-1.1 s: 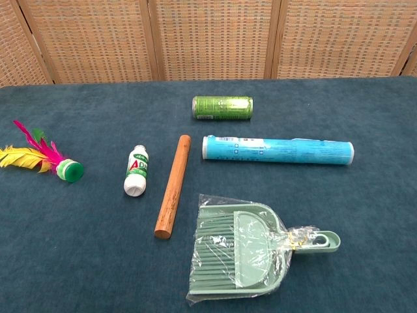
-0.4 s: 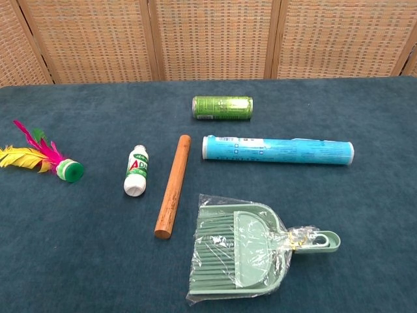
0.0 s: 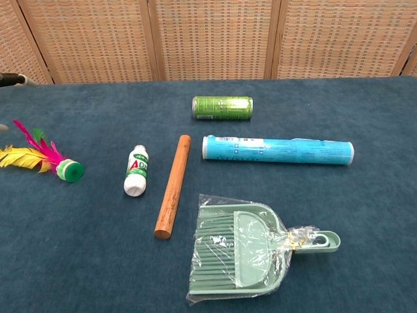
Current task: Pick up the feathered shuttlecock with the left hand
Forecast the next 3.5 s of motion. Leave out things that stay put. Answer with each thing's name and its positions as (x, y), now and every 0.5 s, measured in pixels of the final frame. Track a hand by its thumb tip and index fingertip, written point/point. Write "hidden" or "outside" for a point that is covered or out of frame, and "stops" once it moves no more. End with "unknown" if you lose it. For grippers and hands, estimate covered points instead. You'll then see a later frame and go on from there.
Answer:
colorful feathered shuttlecock: (44, 156) (44, 156) (44, 156) (44, 156) (38, 143) (38, 119) (50, 126) (64, 123)
left five-fingered robot hand: (7, 128)/(35, 84) (19, 133)/(28, 125) (21, 132)/(30, 124) (22, 131)/(24, 127) (14, 114)/(16, 110) (17, 87)/(20, 82) (38, 99)/(45, 92) (54, 108)/(78, 93)

